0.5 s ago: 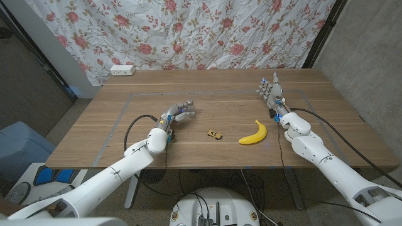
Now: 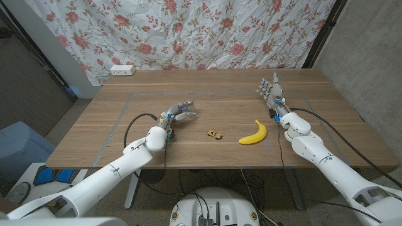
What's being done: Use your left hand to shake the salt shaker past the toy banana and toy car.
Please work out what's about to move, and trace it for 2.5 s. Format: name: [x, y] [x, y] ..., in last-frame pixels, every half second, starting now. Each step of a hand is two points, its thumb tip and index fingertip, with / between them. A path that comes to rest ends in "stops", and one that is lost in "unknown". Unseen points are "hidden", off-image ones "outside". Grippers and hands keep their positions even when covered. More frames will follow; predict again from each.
left robot hand: [195, 114]/[190, 103] [196, 112]/[189, 100] [196, 110]/[188, 98] [193, 104]/[185, 94] [190, 100]/[182, 91] [188, 95]/[181, 89]

